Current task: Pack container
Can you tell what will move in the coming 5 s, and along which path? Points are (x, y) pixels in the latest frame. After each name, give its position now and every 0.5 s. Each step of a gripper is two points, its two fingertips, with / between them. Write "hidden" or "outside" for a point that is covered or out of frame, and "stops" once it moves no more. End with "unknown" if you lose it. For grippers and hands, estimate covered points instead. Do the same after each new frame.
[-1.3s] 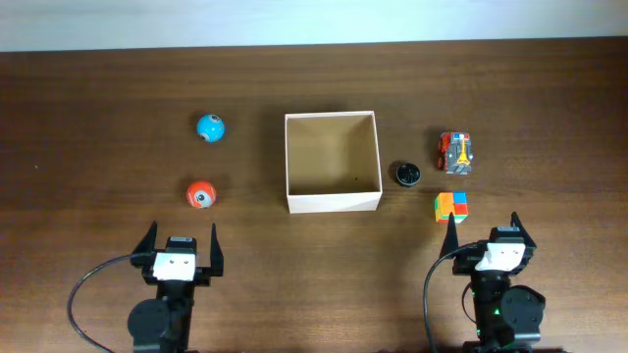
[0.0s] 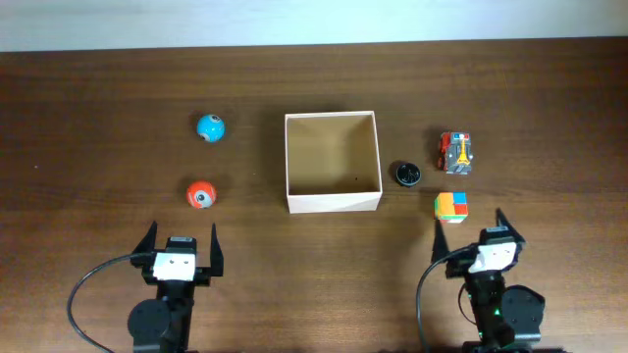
robot's right gripper: (437, 219)/(489, 211) (437, 222)/(490, 211) (445, 204)/(497, 200) (430, 209)/(476, 208) (426, 206)/(471, 206) (425, 211)/(470, 211) (433, 208)/(477, 210) (439, 207)/(484, 211) stops

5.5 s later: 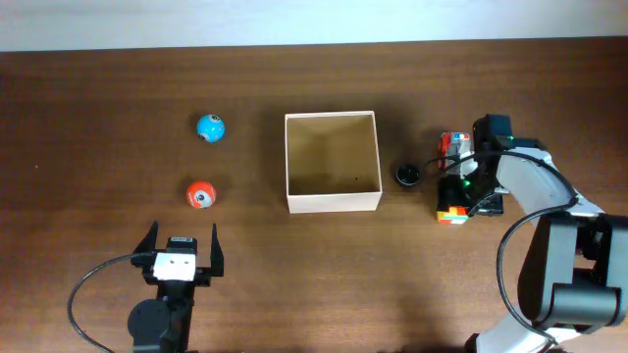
multicolored puzzle cube: (453, 209) (455, 203) (409, 164) (352, 159) (334, 161) (333, 154) stops
red and gray toy truck: (455, 153) (455, 153) (455, 153) (455, 153) (455, 153) (455, 153) (455, 153) (455, 153) (455, 153) (454, 155) (440, 159)
robot's right gripper: (441, 209)/(472, 211) (446, 209)/(464, 210) (399, 143)/(419, 140) (336, 155)/(357, 148) (331, 161)/(374, 147) (427, 130)/(477, 132) (449, 146)/(498, 152) (440, 144)/(486, 148) (435, 150)/(479, 151) (442, 158)/(463, 158) (448, 144)/(465, 144)

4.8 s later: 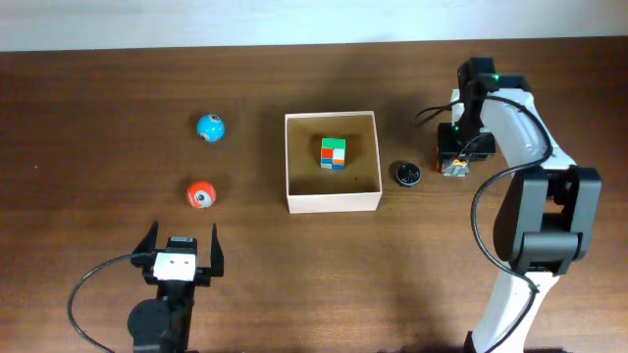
red and gray toy truck: (453, 156) (419, 163) (385, 170) (351, 177) stops
small black round object: (407, 175) (407, 175) (407, 175) (407, 175) (407, 175) (407, 175) (407, 175) (407, 175) (409, 171) (415, 161) (401, 158)
robot's right gripper: (446, 159)/(461, 159) (411, 110)/(428, 107) (349, 129)/(371, 123) (336, 138)/(380, 126) (407, 134)/(456, 132) (396, 156)/(441, 157) (391, 170)/(434, 172) (391, 173)/(431, 174) (398, 177)/(422, 178) (403, 169)/(423, 170) (379, 132)/(401, 130)

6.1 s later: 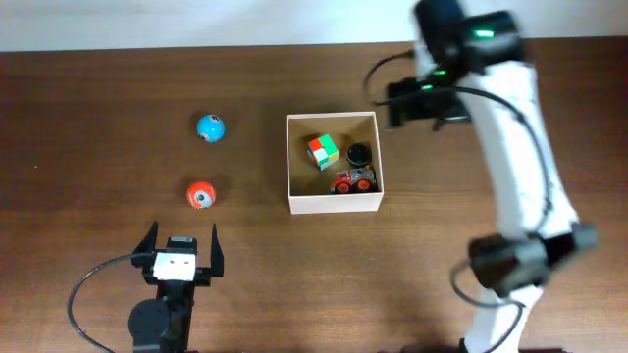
robot's left gripper: (159, 223)/(213, 226) (159, 223)/(213, 226) (159, 223)/(213, 226) (159, 223)/(213, 226) (159, 223)/(213, 226) (159, 223)/(213, 226) (161, 222)/(215, 226) (182, 217)/(234, 231) (166, 172)/(223, 189) (166, 164)/(217, 165) (181, 193)/(226, 189)
robot's right gripper: (396, 121)/(449, 117) (487, 174)/(555, 181) (484, 217)/(546, 227) stops

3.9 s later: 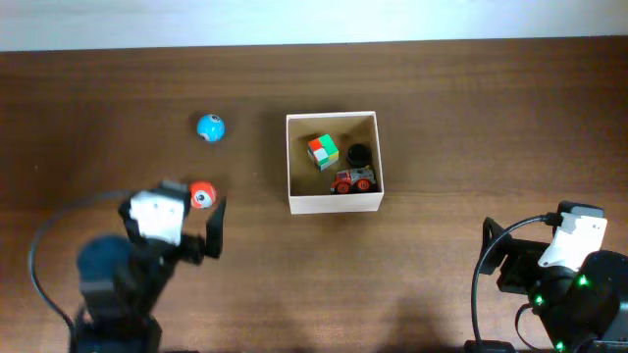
robot's left gripper: (165, 186)/(222, 201) (165, 167)/(216, 170) (180, 192)/(226, 189) (183, 183)/(227, 179) (178, 188)/(222, 185) (183, 198)/(225, 195) (193, 201)/(217, 199) (198, 188)/(219, 185) (251, 131)/(274, 135) (298, 135)/(338, 151) (251, 122)/(298, 134)

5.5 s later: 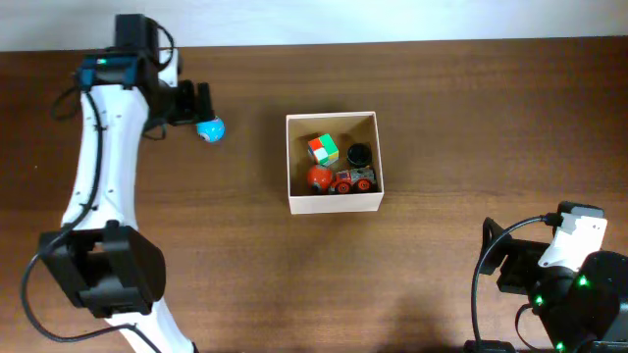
blue ball: (210, 127) (210, 127) (210, 127) (210, 127) (210, 127) (224, 125) (248, 120) (272, 115) (307, 143) (303, 153) (303, 155)
robot's left gripper: (164, 119)/(211, 111) (181, 90)/(226, 90) (186, 110)/(228, 110) (191, 127)/(231, 127) (195, 127)/(228, 127) (200, 129)/(222, 129) (202, 118)/(222, 119) (265, 110)/(286, 114) (299, 130)/(332, 141) (290, 128)/(332, 142) (258, 120)/(307, 134)

